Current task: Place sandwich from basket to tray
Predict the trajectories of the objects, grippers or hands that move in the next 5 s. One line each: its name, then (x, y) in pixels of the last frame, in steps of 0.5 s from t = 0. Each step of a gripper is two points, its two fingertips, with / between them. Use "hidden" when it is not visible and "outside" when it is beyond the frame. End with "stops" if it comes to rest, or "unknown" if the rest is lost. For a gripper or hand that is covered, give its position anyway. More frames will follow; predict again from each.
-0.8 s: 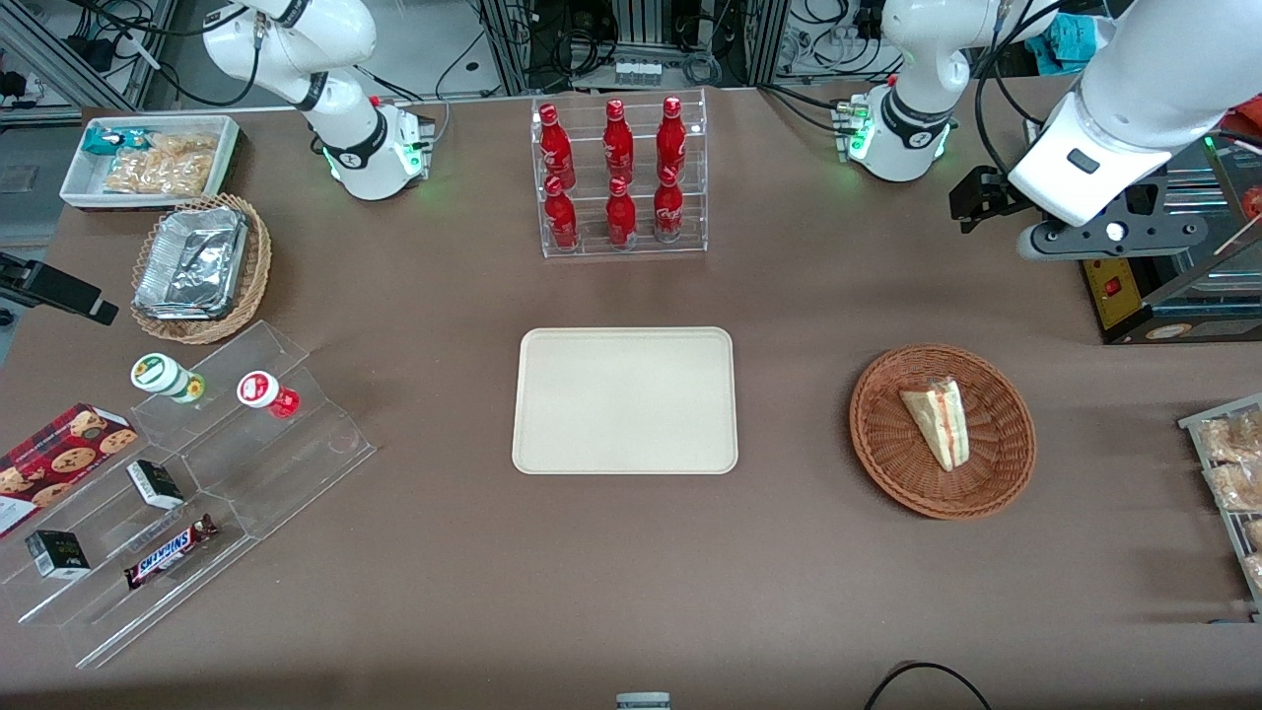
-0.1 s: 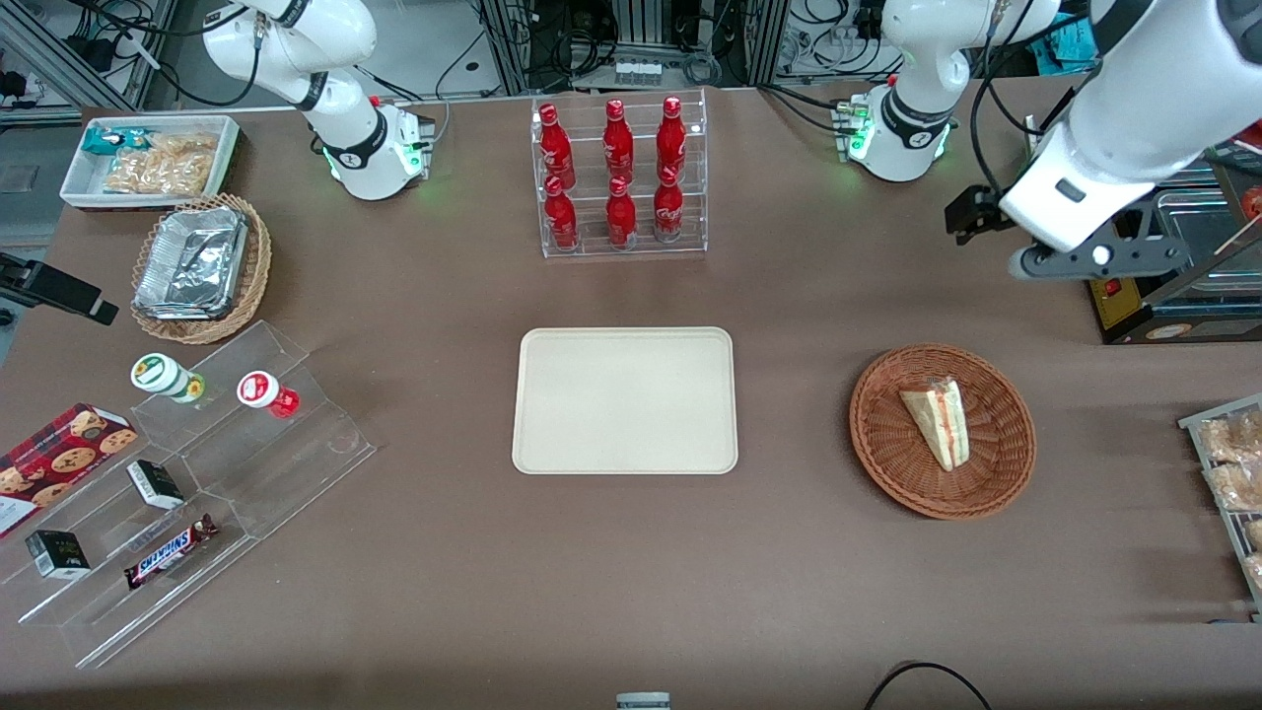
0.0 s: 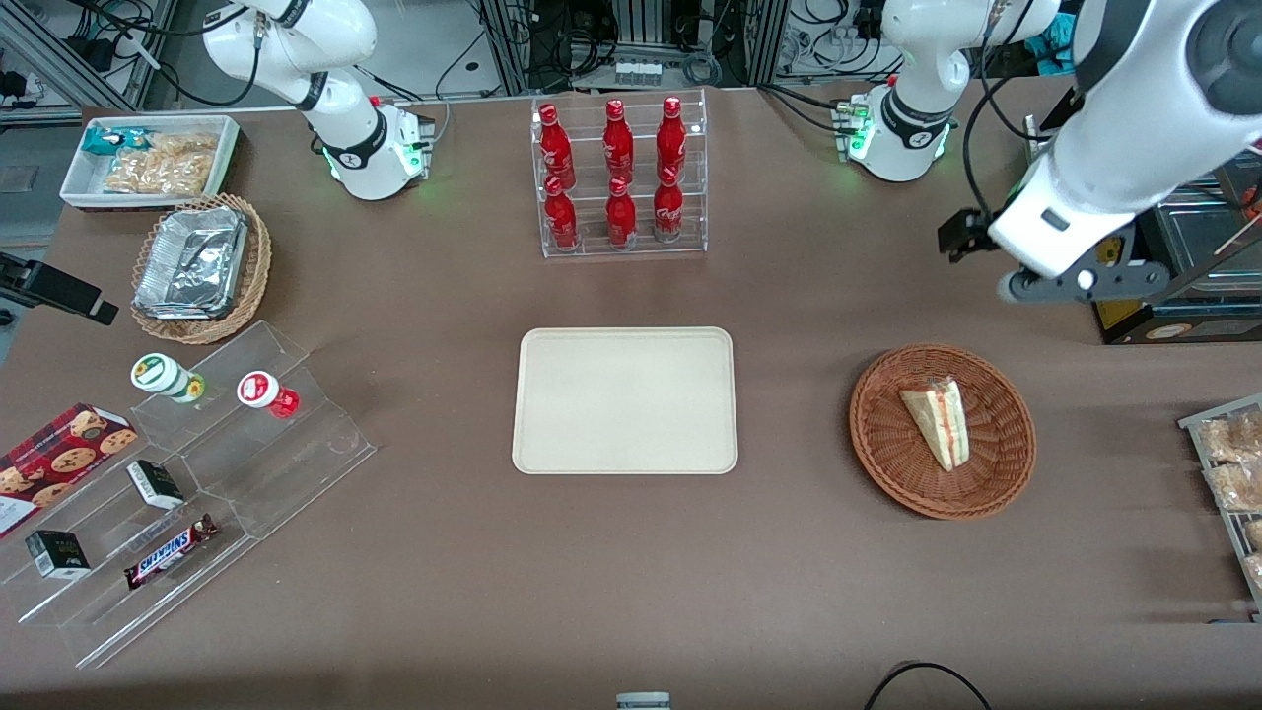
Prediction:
wedge sandwich: (939, 422) (939, 422) (939, 422) (939, 422) (934, 422) (906, 422) (809, 415) (711, 409) (639, 404) stops
gripper: (956, 256)/(1037, 251) (929, 342)/(995, 330) (921, 398)/(970, 373) (919, 408)/(963, 381) (920, 413)/(945, 396) (889, 394)/(906, 385) (709, 339)/(721, 338) (630, 372)/(647, 371) (623, 399)/(678, 396) (779, 388)/(850, 378) (970, 347)/(1049, 337)

